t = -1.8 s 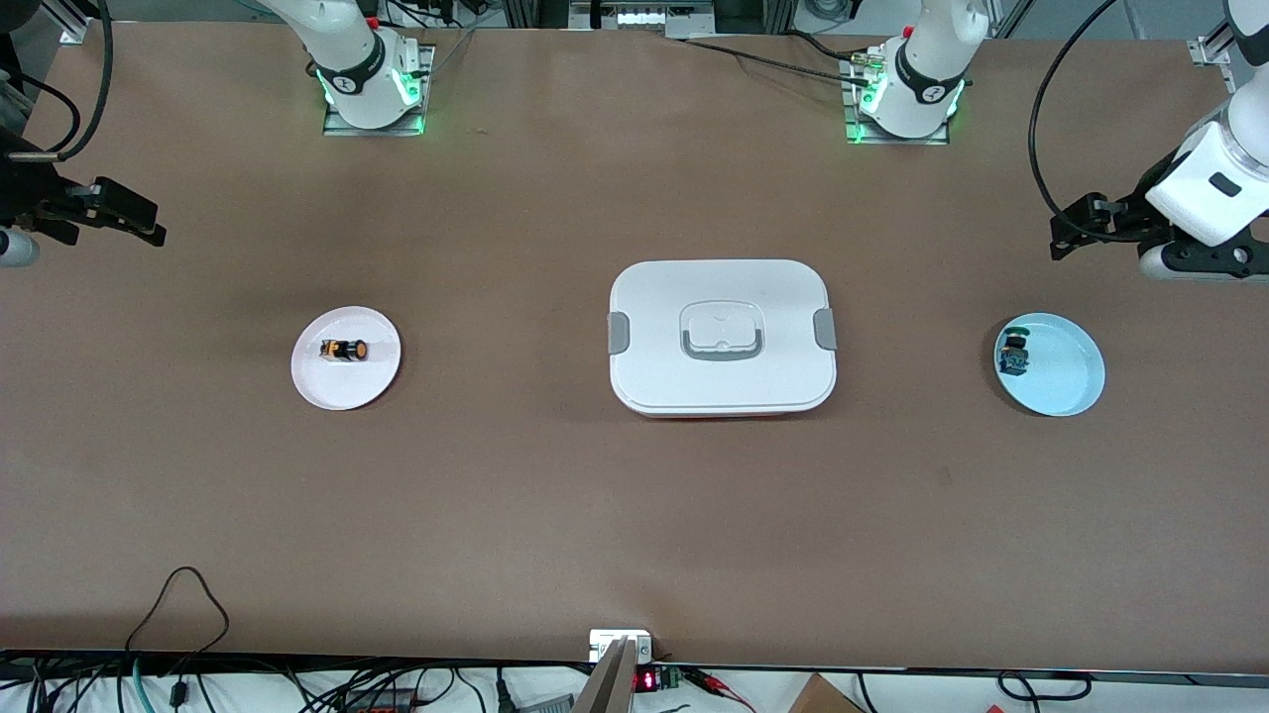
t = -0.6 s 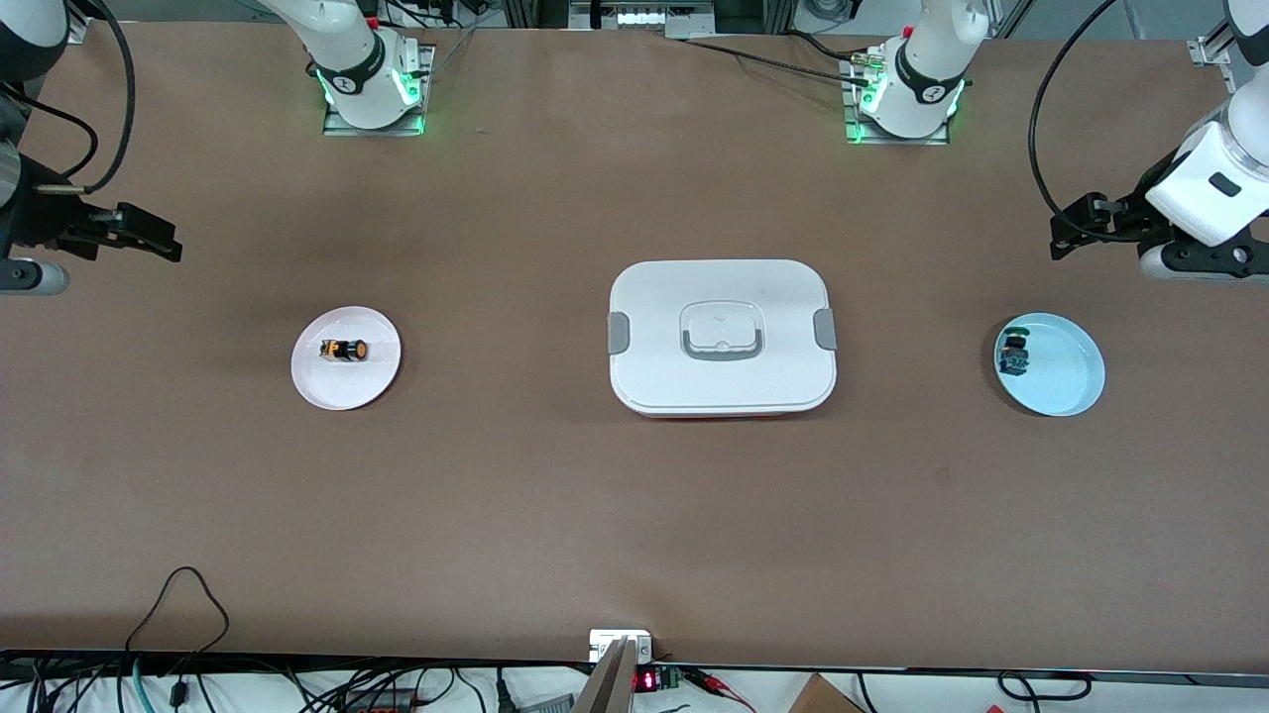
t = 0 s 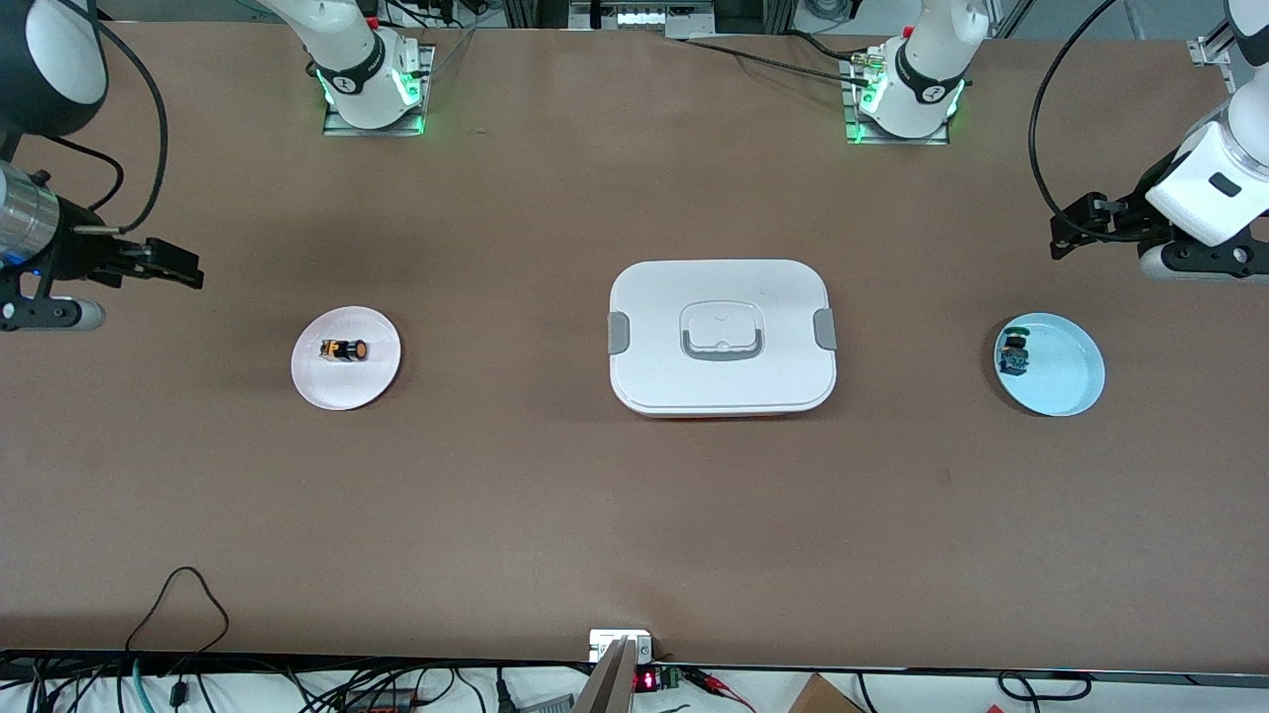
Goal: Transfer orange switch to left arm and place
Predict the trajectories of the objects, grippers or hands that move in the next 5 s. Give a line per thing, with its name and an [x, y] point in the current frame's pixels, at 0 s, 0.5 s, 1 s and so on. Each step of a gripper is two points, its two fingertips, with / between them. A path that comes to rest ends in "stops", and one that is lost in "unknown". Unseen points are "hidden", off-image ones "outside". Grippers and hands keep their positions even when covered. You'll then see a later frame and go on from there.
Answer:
robot's right gripper: [123, 280]/[197, 281] [162, 320]/[232, 320] [205, 341]/[270, 340] [235, 343]/[295, 342] [265, 342]/[320, 342] [285, 345]/[337, 343] [294, 345]/[345, 343] [305, 346]/[354, 346] [309, 350]/[357, 348] stops

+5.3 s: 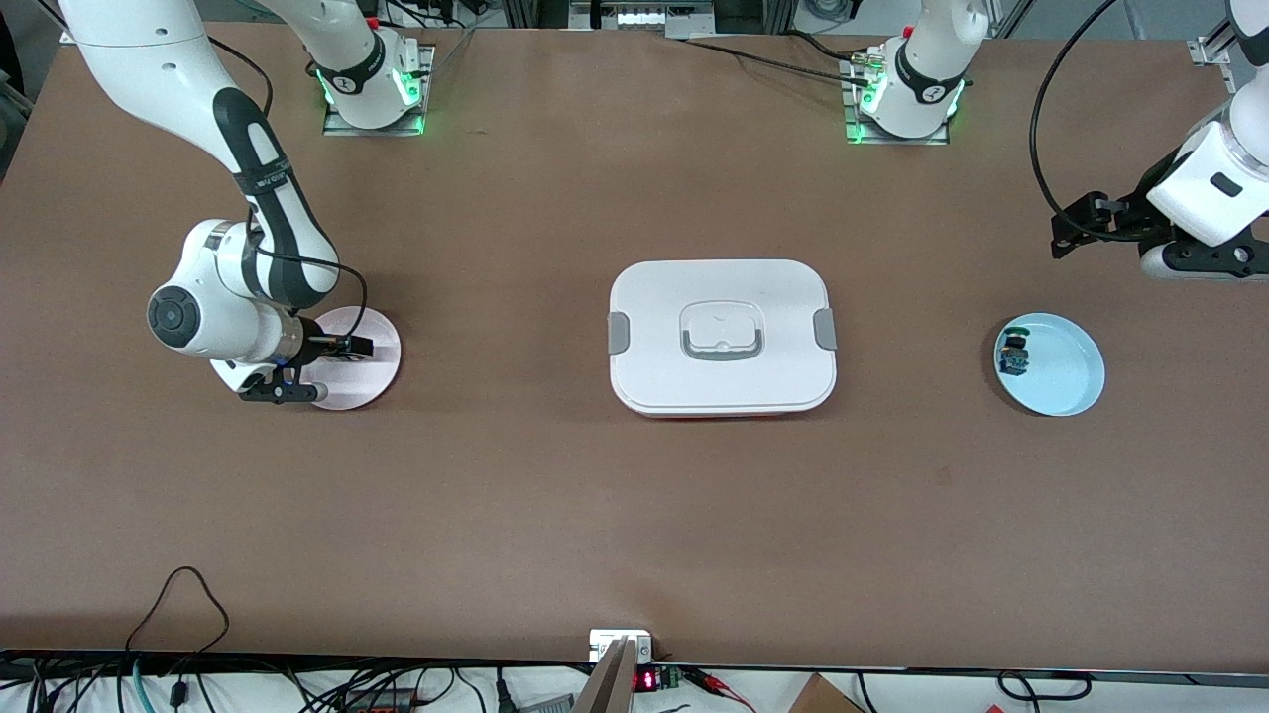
orange and black switch: [343, 351] [343, 351] [343, 351] [341, 354] [333, 350] [325, 346] [358, 320] [446, 266] [550, 240] [640, 227] [685, 201]
robot's left gripper: [1056, 252]/[1136, 254] [1056, 252]/[1136, 254] [1056, 252]/[1136, 254] [1056, 252]/[1136, 254] [1056, 252]/[1136, 254] [1053, 238]/[1131, 240] [1007, 215]/[1074, 222] [964, 205]/[1010, 215] [906, 220]/[914, 231] [827, 235]/[813, 242] [738, 236]/[726, 245]
robot's right gripper: [319, 351]/[366, 351] [329, 351]/[365, 351] [329, 356]/[364, 352] [324, 363]/[360, 358] [312, 365]/[351, 356] [305, 358]/[346, 345] [336, 345]/[380, 322] [438, 280]/[476, 241] [546, 265]/[566, 209] [654, 259]/[662, 198] [694, 229]/[692, 165]

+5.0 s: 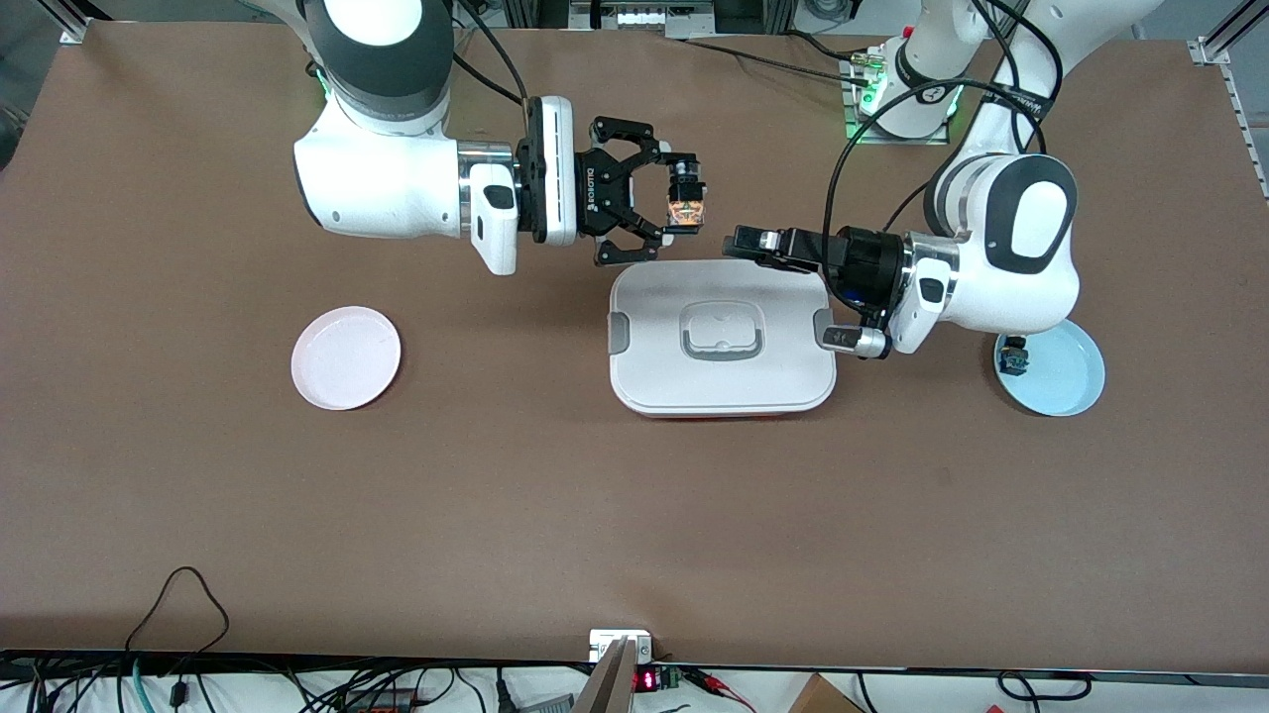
orange and black switch: [686, 200] [698, 190] [703, 192] [705, 195] [708, 197] [736, 208] [811, 238] [894, 272] hidden hidden hidden
robot's left gripper: [737, 236]/[725, 245] [706, 195]/[698, 211] [704, 173]/[696, 194] [694, 182]/[692, 189] [696, 182]/[693, 190] [714, 195]/[712, 203] [791, 221]/[798, 232] [874, 258]/[888, 272] [964, 284]/[979, 300] [1044, 316]/[1057, 334] [1075, 360]/[1084, 379]
robot's right gripper: [694, 228]/[693, 165] [712, 214]/[708, 148] [716, 216]/[712, 152] [716, 223]/[713, 159] [711, 233]/[707, 149] [697, 245]/[695, 160] [618, 284]/[620, 197] [518, 314]/[525, 233] [476, 307]/[505, 255] [390, 310]/[444, 284] [252, 290]/[321, 284]

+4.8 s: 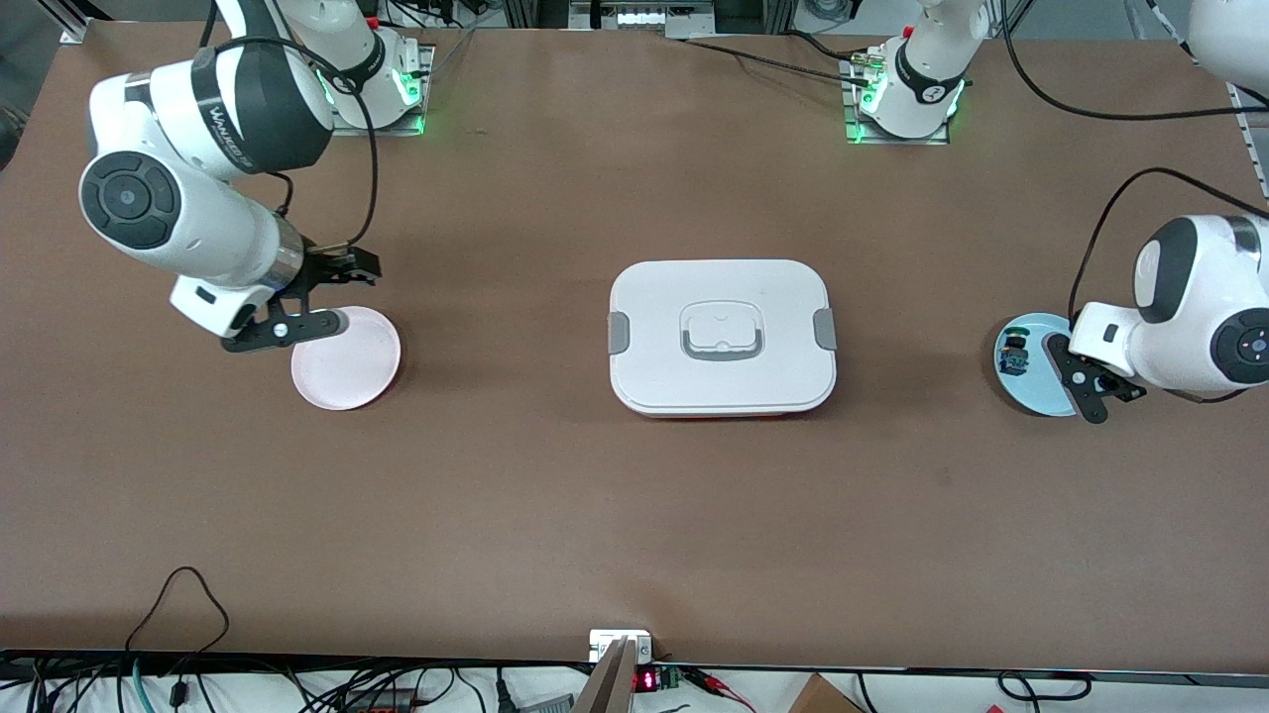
robot's left gripper: [1073, 345]/[1083, 364] [1071, 369]/[1078, 387] [1055, 360]/[1061, 378] [1058, 359]/[1063, 377] [1064, 360]/[1067, 378] [1062, 360]/[1066, 379] [1062, 352]/[1072, 398] [1084, 334]/[1098, 388] [1089, 313]/[1122, 363] [1033, 294]/[1085, 327] [1021, 263]/[1092, 276]
robot's right gripper: [299, 292]/[365, 280] [171, 293]/[243, 297] [140, 296]/[213, 303] [143, 290]/[215, 293] [137, 287]/[212, 288] [121, 284]/[198, 285] [122, 276]/[199, 277] stops

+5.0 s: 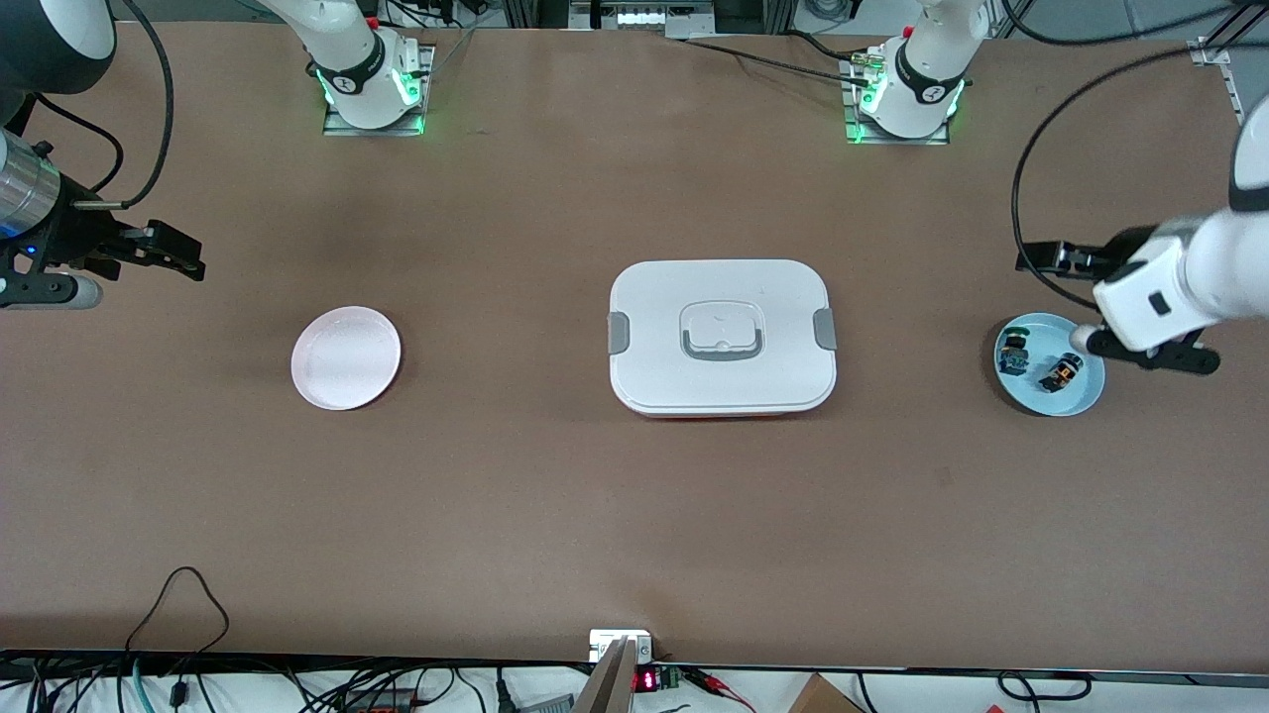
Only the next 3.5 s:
robot's left gripper: [1021, 261]/[1092, 275] [1044, 256]/[1125, 258] [1059, 258]/[1139, 258] stops

